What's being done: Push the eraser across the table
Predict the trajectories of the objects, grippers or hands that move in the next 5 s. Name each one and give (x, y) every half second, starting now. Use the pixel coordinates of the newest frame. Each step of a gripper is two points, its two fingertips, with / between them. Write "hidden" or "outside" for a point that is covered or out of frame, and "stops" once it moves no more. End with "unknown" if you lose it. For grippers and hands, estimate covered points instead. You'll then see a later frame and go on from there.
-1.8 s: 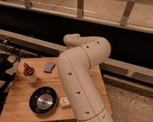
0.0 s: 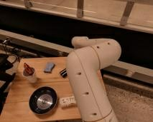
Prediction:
robot's right gripper: (74, 67)/(75, 67) (70, 65)/(71, 65) (73, 64)/(74, 64) (76, 68)/(77, 69) (76, 71)/(77, 71) (71, 71)/(72, 71) (65, 68)/(66, 68) (59, 68)/(60, 68) (62, 66)/(63, 66) (73, 65)/(73, 65) (68, 67)/(69, 67)

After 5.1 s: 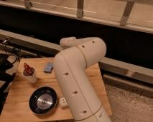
black eraser with white stripes: hidden hidden hidden hidden hidden hidden (61, 71) (60, 71) (59, 71) (58, 70) (57, 70)
robot's right gripper: (67, 68)/(68, 68) (65, 69)/(66, 69) (67, 68)/(68, 68) (72, 63)/(73, 63) (71, 67)/(72, 67) (68, 70)/(69, 70) (65, 72)/(66, 72) (62, 71)/(62, 71) (59, 71)/(60, 71) (57, 69)/(58, 69) (58, 69)/(58, 70)

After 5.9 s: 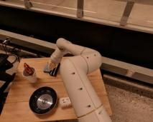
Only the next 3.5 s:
black eraser with white stripes: (55, 70) (55, 70) (54, 69) (54, 69) (54, 69) (53, 69) (52, 69) (51, 70)
blue sponge: (49, 68) (49, 68) (49, 68) (49, 68) (49, 68) (48, 67) (46, 67) (45, 67)
robot's right gripper: (49, 70)/(50, 70) (49, 69)/(50, 69) (54, 67)/(55, 67) (58, 68)/(59, 69) (58, 69)/(59, 69) (54, 69)/(55, 70) (48, 69)/(49, 70) (44, 70)/(45, 70)

